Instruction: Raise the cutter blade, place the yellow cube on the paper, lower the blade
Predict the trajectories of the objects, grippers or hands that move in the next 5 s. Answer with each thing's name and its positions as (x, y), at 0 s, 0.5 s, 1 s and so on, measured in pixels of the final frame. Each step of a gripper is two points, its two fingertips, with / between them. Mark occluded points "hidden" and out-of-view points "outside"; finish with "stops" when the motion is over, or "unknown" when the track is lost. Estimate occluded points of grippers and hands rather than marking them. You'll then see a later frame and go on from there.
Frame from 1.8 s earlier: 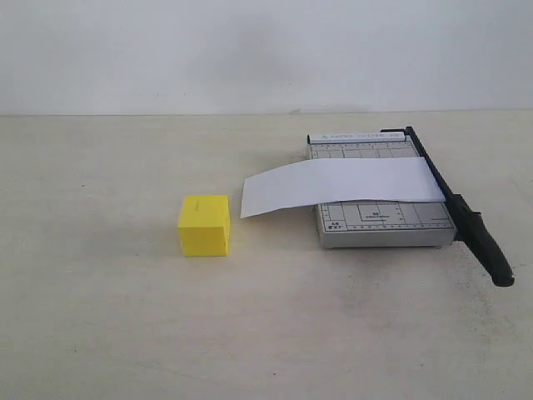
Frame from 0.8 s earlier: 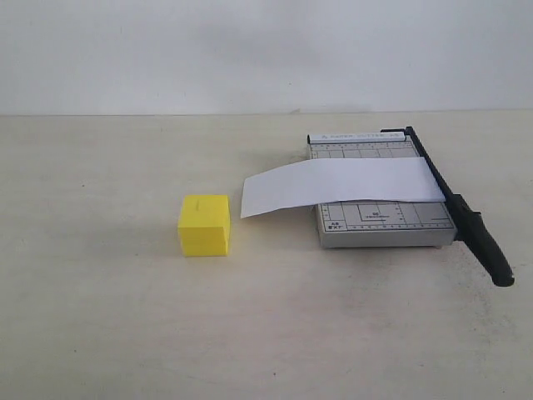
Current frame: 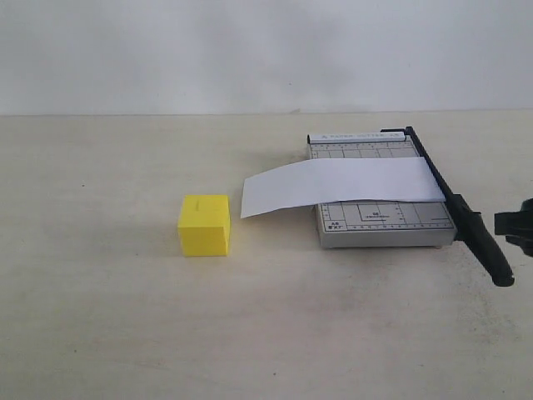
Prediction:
black cutter blade with handle: (463, 212) (463, 212) (463, 212) (471, 166) (478, 121) stops
robot's left gripper: outside outside outside outside outside outside outside outside outside (242, 72)/(246, 72) (358, 175)/(362, 175)
robot's right gripper: (477, 235)/(523, 242) (430, 253)/(472, 251) (438, 270)/(453, 271) (469, 142)/(487, 143) (482, 83)/(526, 85) outside outside (505, 276)/(506, 276) (522, 241)/(522, 241) (520, 244)/(520, 244) (513, 256)/(514, 256)

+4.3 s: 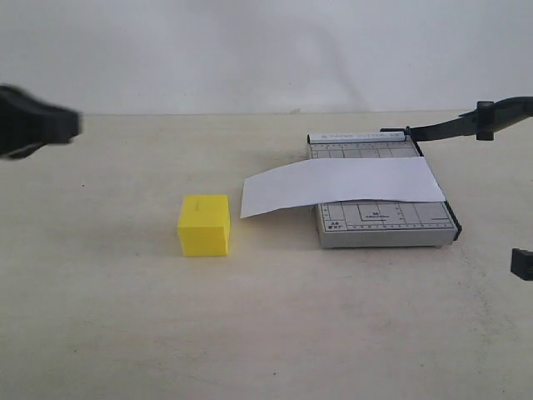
white paper strip: (341, 182) (341, 182) (341, 182) (348, 182) (365, 179) (372, 177) stops
robot's left gripper: (76, 125)/(80, 126) (313, 133)/(316, 133) (361, 163)/(364, 163) (365, 183)/(368, 185) (387, 185)/(390, 186) (400, 173)/(403, 174) (369, 84)/(373, 84) (169, 157)/(173, 156) (143, 204)/(218, 216) (168, 197)/(246, 207) (184, 204)/(251, 216)
robot's right gripper: (520, 243)/(520, 243) (514, 254)/(515, 254) (512, 259)/(512, 259) (511, 260)/(512, 260) (511, 261)/(511, 261) (510, 263)/(511, 263) (509, 265)/(510, 265) (507, 270)/(507, 270) (503, 279)/(503, 279) stops

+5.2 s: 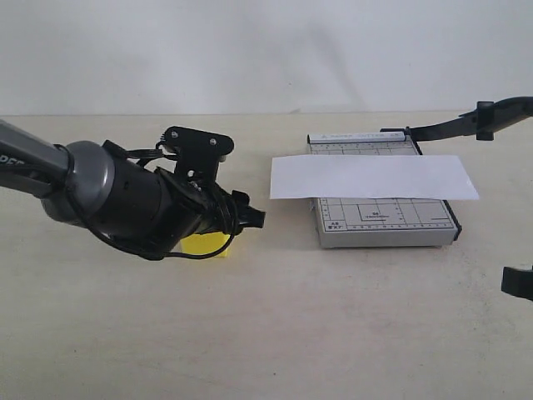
yellow cube: (204, 225) (292, 185) (362, 170) (385, 176) (380, 166) stops
robot's left gripper: (191, 201)/(242, 211) (189, 115)/(236, 142) (360, 133)/(401, 153) (397, 143)/(433, 170) (385, 143)/(416, 172) (380, 130)/(428, 174) (401, 112)/(415, 117) (409, 87)/(412, 88) (296, 64)/(299, 65) outside outside
robot's right gripper: (503, 279)/(504, 279) (503, 279)/(504, 279) (512, 259)/(512, 259) (509, 266)/(509, 266) (508, 269)/(508, 269) (508, 269)/(508, 269) (508, 269)/(508, 269) (506, 272)/(506, 272) (504, 278)/(504, 278) (504, 276)/(504, 276) (510, 264)/(510, 264)

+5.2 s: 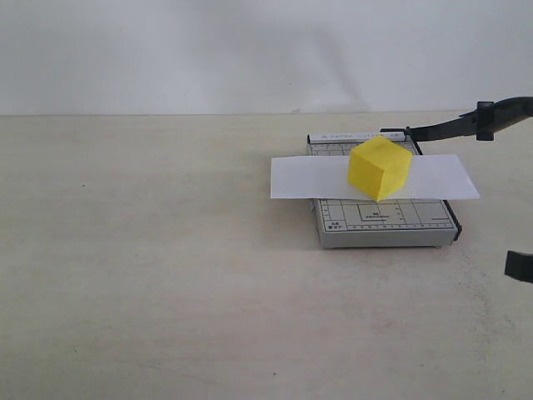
black cutter blade with handle: (478, 121) (478, 121) (478, 121) (478, 121) (477, 140) (474, 170) (463, 212) stops
robot's right gripper: (509, 261)/(509, 261) outside (497, 61)/(531, 68) (468, 108)/(502, 117) (476, 128)/(493, 133) (450, 219)/(467, 223) (429, 272)/(444, 273) (409, 288)/(446, 292) (456, 276)/(500, 282) outside outside

